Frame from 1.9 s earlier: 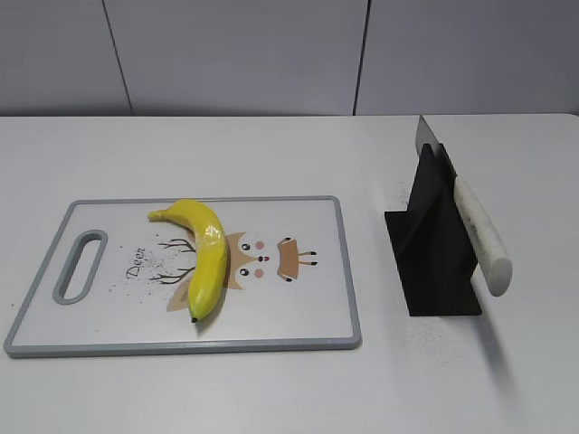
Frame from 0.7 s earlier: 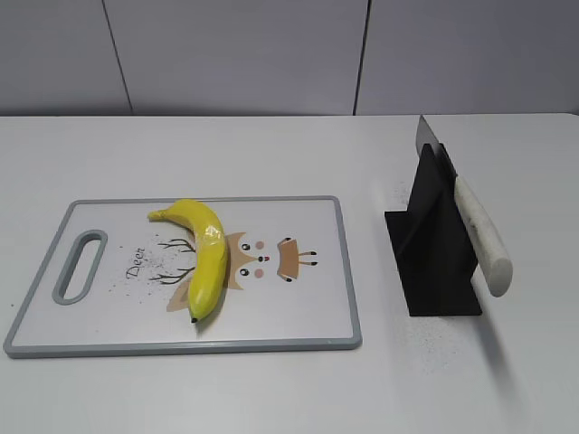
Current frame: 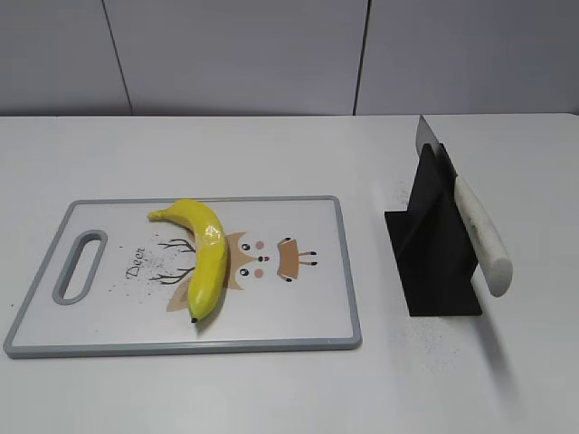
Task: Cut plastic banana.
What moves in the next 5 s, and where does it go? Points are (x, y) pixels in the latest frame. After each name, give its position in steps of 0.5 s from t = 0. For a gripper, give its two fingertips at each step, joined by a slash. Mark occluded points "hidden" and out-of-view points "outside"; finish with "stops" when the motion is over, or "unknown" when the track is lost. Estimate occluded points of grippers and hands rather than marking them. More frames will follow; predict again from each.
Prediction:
white-handled knife: (462, 204) (462, 204) (462, 204) (462, 204) (466, 200) (484, 146) (488, 101) (424, 47) (317, 54) (228, 114) (231, 149)
robot's left gripper: outside outside outside outside outside outside outside outside outside (107, 90)/(108, 146) (141, 156)/(141, 158)
robot's right gripper: outside outside (490, 218)/(556, 214) (451, 259)/(507, 259) (467, 278)/(485, 278) (492, 224)/(511, 224) (508, 156)/(527, 155) (468, 102)/(481, 94) (396, 103)/(400, 93) (322, 139)/(321, 128) (313, 162)/(311, 151)

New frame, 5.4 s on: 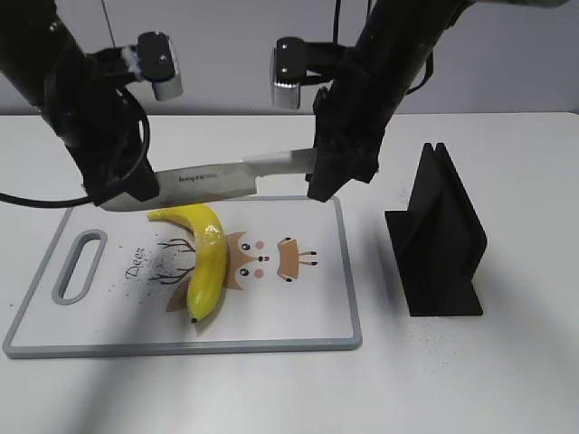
white-handled knife: (233, 177) (235, 228) (233, 206) (249, 184) (265, 162) (316, 134) (391, 102) (464, 73) (478, 123) (484, 164) (478, 161)
robot's left gripper: (159, 190)/(159, 192) (175, 245)/(176, 247) (170, 224)/(170, 226) (142, 151)/(143, 153) (139, 115)/(148, 162) (24, 59)/(79, 87) outside outside outside stops
robot's right gripper: (313, 194)/(312, 185) (321, 255)/(321, 246) (321, 222)/(321, 211) (320, 157)/(320, 145) (328, 155)/(329, 145) (347, 127)/(354, 119) (361, 81)/(374, 77) (478, 107)/(498, 107) (507, 184)/(527, 184) (493, 203)/(512, 203) (484, 196)/(503, 197)

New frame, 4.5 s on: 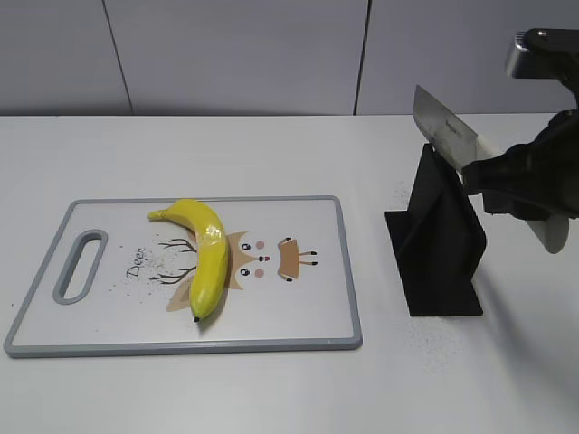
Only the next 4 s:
white-handled knife: (484, 165) (478, 161) (482, 158) (474, 181) (465, 208) stops
robot's right gripper: (494, 203)/(513, 203) (484, 196)/(503, 197) (496, 168)/(515, 170) (474, 225)/(493, 226) (451, 252)/(517, 255) (531, 195)/outside outside outside outside

